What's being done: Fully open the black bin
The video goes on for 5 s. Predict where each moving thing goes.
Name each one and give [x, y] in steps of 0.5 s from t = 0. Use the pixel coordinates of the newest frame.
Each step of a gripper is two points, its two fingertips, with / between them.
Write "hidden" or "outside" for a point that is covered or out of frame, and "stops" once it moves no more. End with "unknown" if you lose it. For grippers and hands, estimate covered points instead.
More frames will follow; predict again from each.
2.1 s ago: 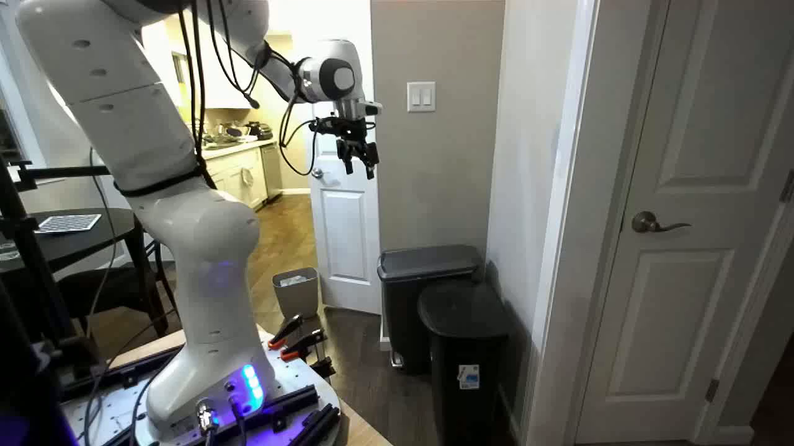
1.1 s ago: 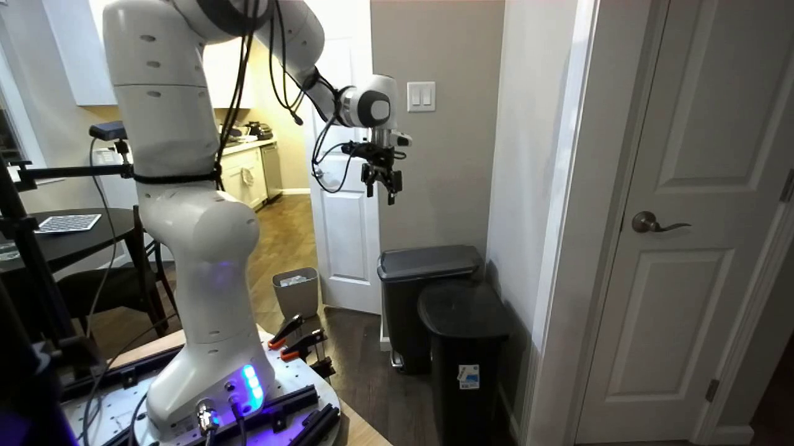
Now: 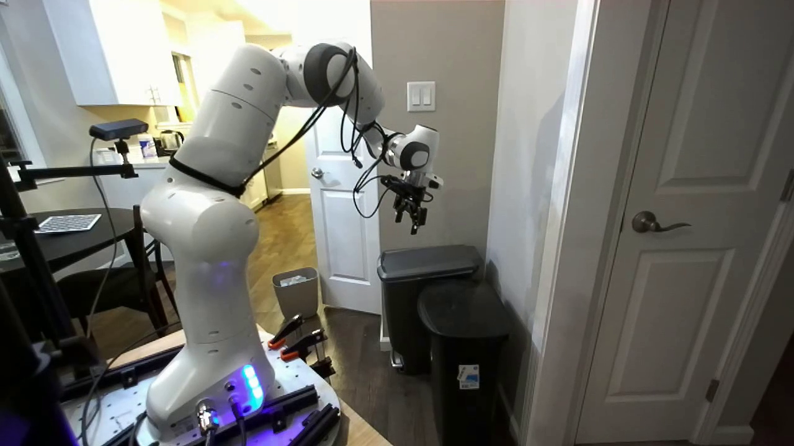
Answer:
gripper: [413, 234]/[399, 224] [413, 234]/[399, 223] [420, 238]/[405, 229] [424, 250]/[407, 244] [421, 258]/[400, 255] [423, 262]/[402, 260] [426, 259]/[405, 259] [423, 264]/[404, 269] [425, 278]/[408, 287] stops

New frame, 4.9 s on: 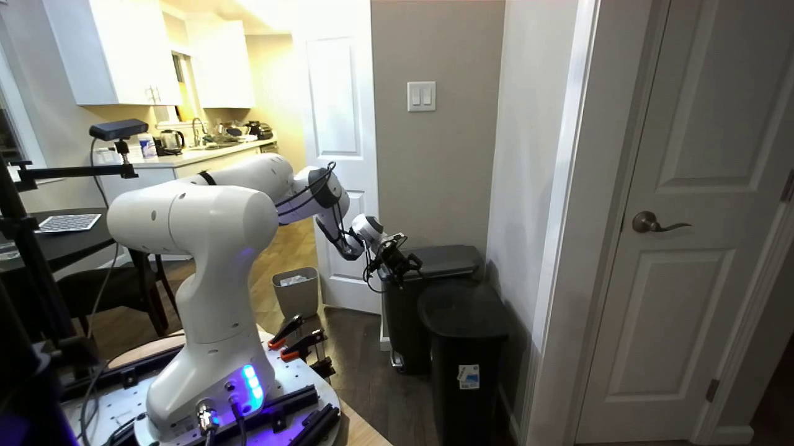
gripper: [425, 278]/[411, 291] [425, 279]/[411, 293] [431, 281]/[417, 295] [437, 288]/[423, 302] [438, 292]/[422, 306] [431, 294]/[415, 305] [426, 288]/[411, 300] [438, 285]/[424, 300] [442, 280]/[430, 297] [443, 271]/[433, 289] [429, 282]/[416, 294]

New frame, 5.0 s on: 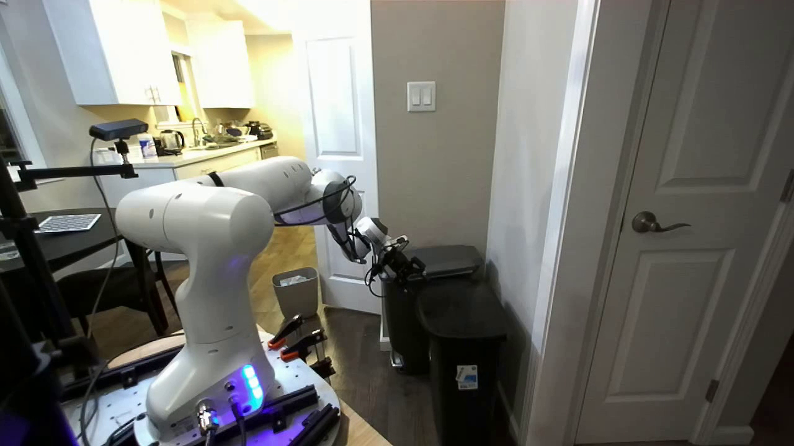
black bin lid: [460, 308] [463, 308] [464, 308] [473, 307] [474, 304] [480, 300] [486, 297] [493, 292] [500, 288] [500, 283] [495, 277]
black bin with sticker: [463, 363] [464, 363] [465, 363] [471, 363] [471, 362] [475, 361] [479, 361] [479, 361] [479, 361] [474, 361] [466, 362]
gripper: [429, 282]/[416, 294] [429, 292]/[414, 303] [437, 298]/[423, 310] [443, 290]/[430, 304] [444, 278]/[432, 294] [452, 274]/[440, 289] [467, 269]/[455, 283] [476, 258]/[464, 272] [489, 250]/[477, 262] [498, 244]/[486, 256] [498, 227]/[486, 238]

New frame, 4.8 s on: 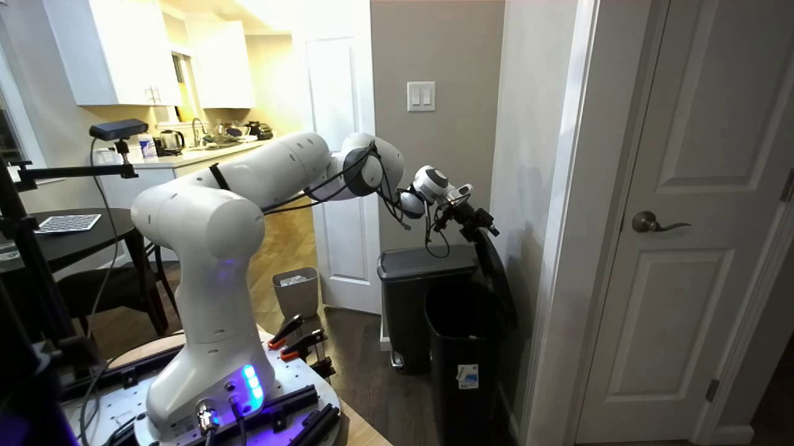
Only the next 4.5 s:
black bin lid: [494, 279] [497, 275] [497, 275] [496, 276] [496, 276] [499, 276] [508, 277] [514, 278] stops
gripper: [498, 235]/[486, 247] [496, 219]/[485, 230] [497, 221]/[485, 233] [500, 228]/[489, 240] [501, 229]/[489, 241] [504, 224]/[493, 236] [515, 221]/[503, 229] [538, 230]/[526, 230] [534, 224]/[529, 220] [502, 224]/[505, 217]

